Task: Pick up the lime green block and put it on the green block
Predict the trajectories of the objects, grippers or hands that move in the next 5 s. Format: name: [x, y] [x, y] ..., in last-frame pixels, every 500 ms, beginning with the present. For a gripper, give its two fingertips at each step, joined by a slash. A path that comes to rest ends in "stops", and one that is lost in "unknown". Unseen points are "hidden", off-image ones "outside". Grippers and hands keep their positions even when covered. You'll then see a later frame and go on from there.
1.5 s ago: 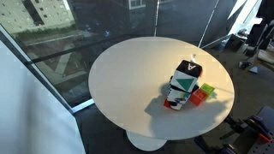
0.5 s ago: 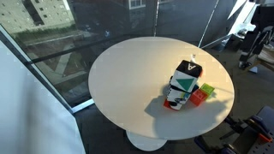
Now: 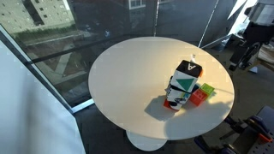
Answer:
gripper: [244, 63]/[232, 70] [238, 71]/[226, 78] [234, 76]/[222, 83] [227, 79]/[215, 87] [224, 82]/[214, 91] [223, 84]/[213, 93] [222, 85]/[212, 94] stops

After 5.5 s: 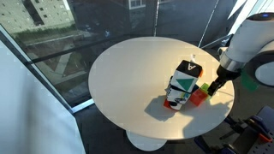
lime green block: [206, 91] [206, 91] [206, 91] [206, 90] [206, 89] [210, 84] [217, 77] [216, 69] [211, 65] [205, 63] [199, 63]
gripper: [221, 85]/[210, 94] [220, 86]/[209, 94] [217, 86]/[206, 94] [212, 83]/[201, 91] [208, 85]/[202, 90] [213, 79]/[206, 83] [222, 72]/[213, 76] [221, 63]/[211, 68] [215, 59]/[206, 63] [209, 59]/[199, 63] [203, 59]/[193, 62]

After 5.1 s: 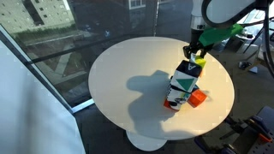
gripper: [201, 59]/[192, 62] [198, 59]/[189, 62] [196, 59]/[187, 62] [196, 59]/[187, 62] [200, 57]/[185, 62] [201, 56]/[185, 60] [209, 52]/[192, 57] [225, 49]/[207, 56] [240, 43]/[224, 52] [252, 38]/[239, 46] [258, 35]/[245, 42]

